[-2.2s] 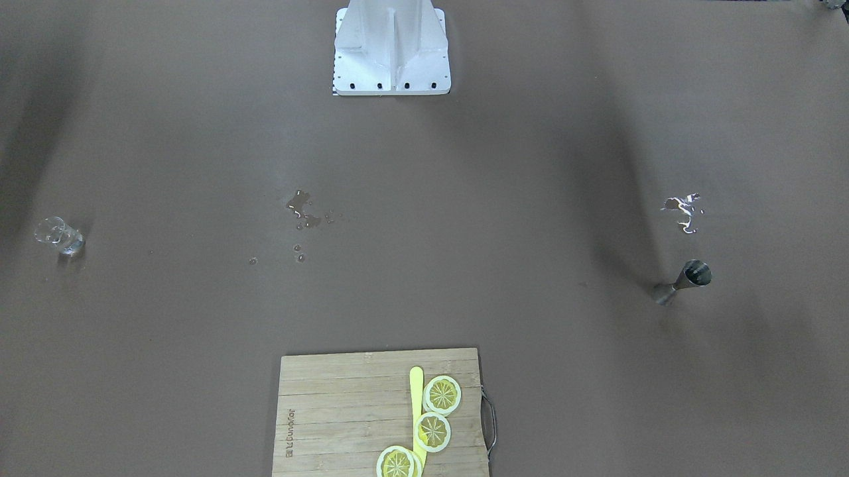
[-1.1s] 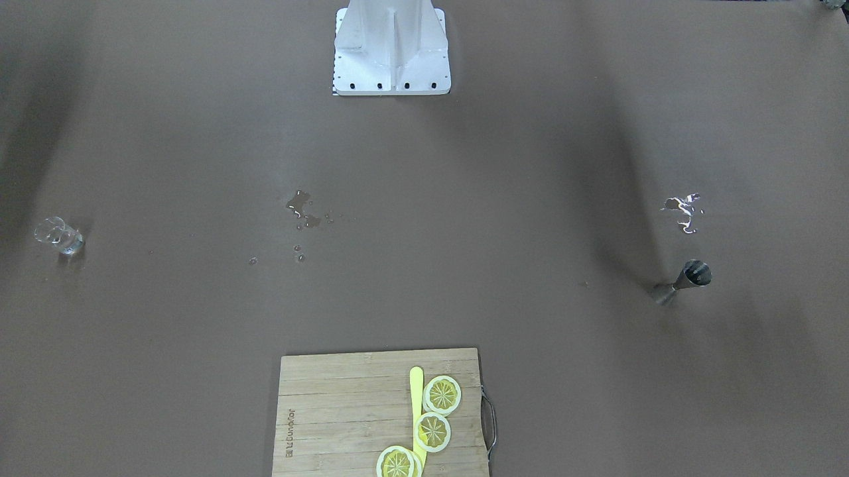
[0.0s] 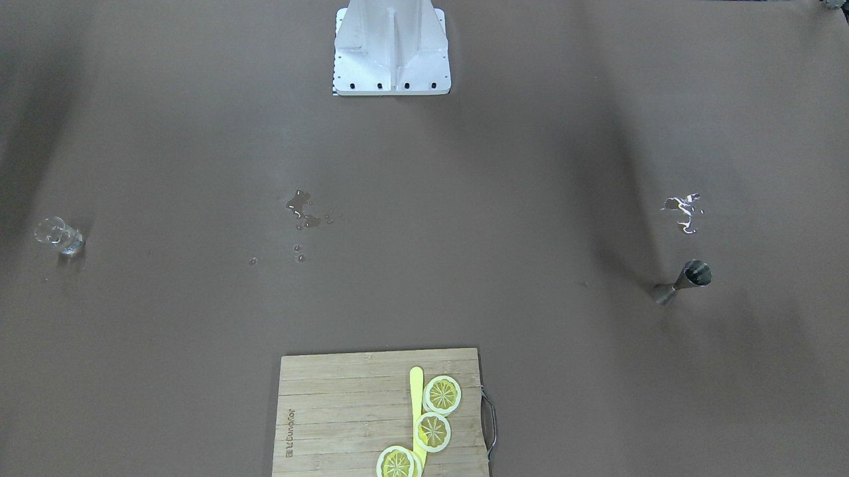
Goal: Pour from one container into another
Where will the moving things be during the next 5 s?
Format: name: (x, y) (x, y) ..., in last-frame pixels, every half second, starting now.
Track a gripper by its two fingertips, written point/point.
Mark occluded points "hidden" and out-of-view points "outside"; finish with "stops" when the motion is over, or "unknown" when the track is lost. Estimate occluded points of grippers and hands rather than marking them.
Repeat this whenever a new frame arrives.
robot's left gripper: outside outside outside outside outside outside outside outside/(812, 228) (811, 225)/(757, 235) (765, 224)/(717, 240) (742, 230)/(700, 250)

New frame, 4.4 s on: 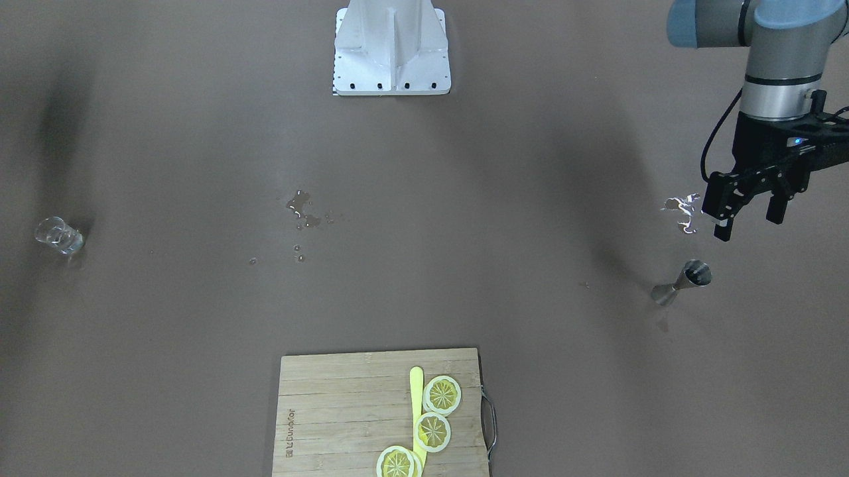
robot's left gripper: (771, 224)/(722, 239) (745, 227)/(702, 247) (731, 239)/(691, 260) (717, 252)/(680, 272) (710, 266)/(674, 287) (703, 276)/(668, 296) (694, 275)/(662, 293) (694, 275)/(663, 292) (693, 276)/(663, 292) (694, 276)/(663, 293) (701, 279)/(671, 297)
robot's right gripper: outside outside outside (31, 182)/outside (47, 179)/(0, 208) (52, 181)/(3, 211) (68, 185)/(19, 212) (67, 198)/(17, 223) (64, 205)/(12, 229) stops

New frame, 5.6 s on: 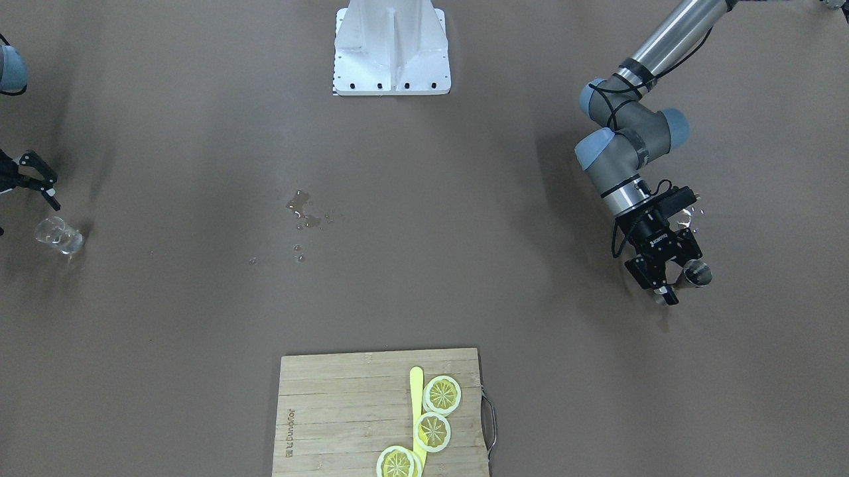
small clear glass cup: (60, 236) (60, 236) (60, 236) (60, 236) (60, 236) (60, 236) (60, 235) (62, 234) (64, 232) (71, 251) (114, 246)
steel double-cone jigger: (682, 281) (682, 281) (685, 277) (689, 273) (678, 254) (662, 229) (642, 208) (608, 200) (574, 192) (524, 199) (485, 218)
robot's left gripper: (701, 286)/(674, 303) (697, 293)/(679, 304) (695, 295)/(684, 302) (694, 292)/(685, 297) (703, 274)/(695, 278) (685, 249)/(676, 252) (649, 227)/(639, 229) (631, 223)/(619, 225) (577, 219)/(565, 219) (527, 225)/(516, 221) (480, 244)/(471, 237)
robot's right gripper: (57, 211)/(3, 233) (75, 208)/(25, 232) (74, 207)/(26, 232) (80, 219)/(31, 244) (87, 225)/(39, 251) (85, 225)/(38, 251) (88, 229)/(42, 255) (84, 238)/(57, 254) (86, 237)/(62, 252) (99, 252)/(76, 271) (131, 247)/(108, 268)

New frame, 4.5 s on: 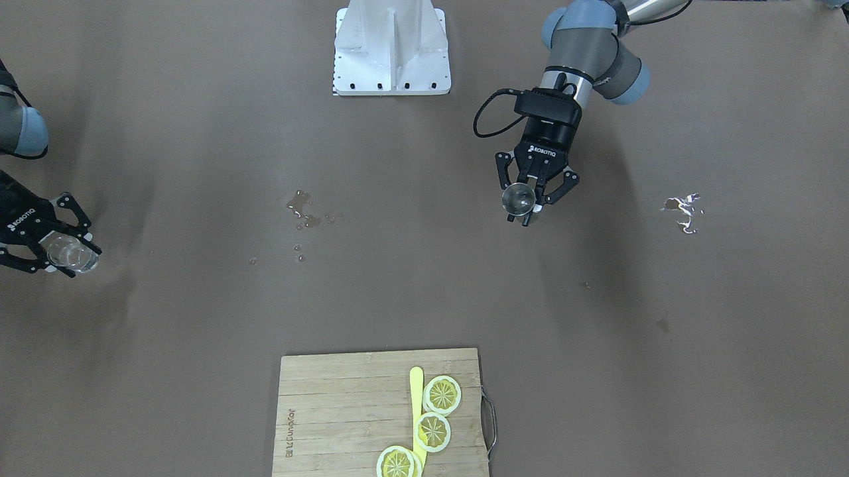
small clear glass cup: (72, 253) (118, 245) (162, 237) (187, 231) (213, 225) (240, 217) (269, 207) (282, 201) (287, 196) (285, 191) (283, 187)
steel double-cone jigger: (520, 200) (481, 220) (443, 238) (410, 238) (376, 238) (356, 236) (345, 233) (337, 230) (331, 226) stops
robot's left gripper: (523, 226)/(512, 222) (477, 245)/(467, 238) (443, 260)/(436, 252) (400, 263)/(396, 254) (370, 259)/(368, 250) (350, 252)/(348, 242) (342, 249)/(340, 240) (334, 246)/(332, 237) (329, 243)/(327, 233) stops
robot's right gripper: (99, 254)/(76, 273) (136, 246)/(112, 267) (187, 237)/(166, 260) (214, 238)/(195, 263) (229, 230)/(213, 255) (252, 221)/(237, 245) (281, 208)/(268, 232) (289, 197)/(278, 222) (289, 193)/(279, 218) (283, 190)/(274, 215) (282, 187)/(273, 213)

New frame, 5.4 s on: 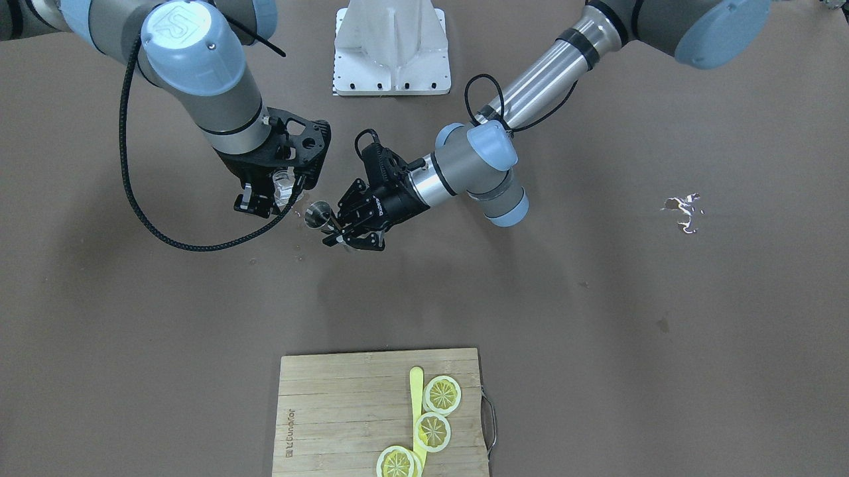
small clear glass cup: (284, 187) (298, 195) (304, 200) (309, 204) (306, 202) (295, 202) (267, 209) (239, 215) (194, 224) (145, 234) (108, 241)
steel double-cone jigger: (328, 224) (328, 223) (327, 221) (326, 220) (326, 218) (326, 217) (326, 215) (326, 214) (361, 209) (402, 204) (459, 185)
robot's left gripper: (327, 241)/(325, 231) (326, 239)/(325, 230) (325, 237)/(324, 228) (324, 236)/(323, 226) (324, 235)/(323, 226) (324, 234)/(323, 224) (324, 233)/(323, 224) (322, 230)/(321, 221) (340, 226)/(338, 217) (392, 224)/(389, 214) (440, 209)/(435, 200)
robot's right gripper: (285, 188)/(276, 214) (292, 193)/(283, 219) (295, 195)/(286, 221) (295, 194)/(286, 221) (292, 193)/(284, 220) (290, 191)/(282, 217) (288, 197)/(280, 224) (249, 210)/(236, 236) (206, 232)/(186, 257) (169, 237)/(146, 259) (128, 240)/(102, 259)

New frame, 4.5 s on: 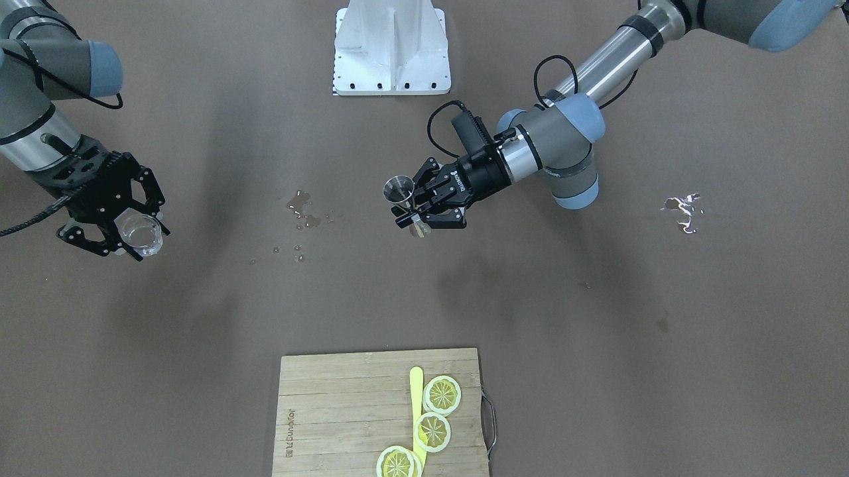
small clear glass cup: (141, 235) (105, 242) (69, 249) (61, 263) (66, 274) (71, 283) (79, 286) (86, 289) stops
steel double-cone jigger: (406, 204) (464, 183) (523, 162) (567, 164) (601, 181) (630, 198) (645, 217) (661, 236) (679, 248) (700, 257) (720, 265)
robot's left gripper: (397, 223)/(393, 213) (445, 207)/(440, 198) (508, 185)/(500, 177) (571, 190)/(559, 185) (612, 207)/(598, 204) (629, 227)/(615, 226) (643, 246)/(630, 247) (663, 260)/(651, 262) (678, 265)/(668, 268) (698, 271)/(689, 274) (727, 280)/(718, 285)
robot's right gripper: (165, 237)/(142, 259) (125, 241)/(98, 260) (96, 257)/(68, 273) (79, 273)/(50, 289) (80, 288)/(51, 303) (97, 289)/(70, 303) (104, 288)/(78, 302) (112, 290)/(85, 305) (124, 276)/(76, 304) (116, 274)/(67, 304) (83, 266)/(32, 298)

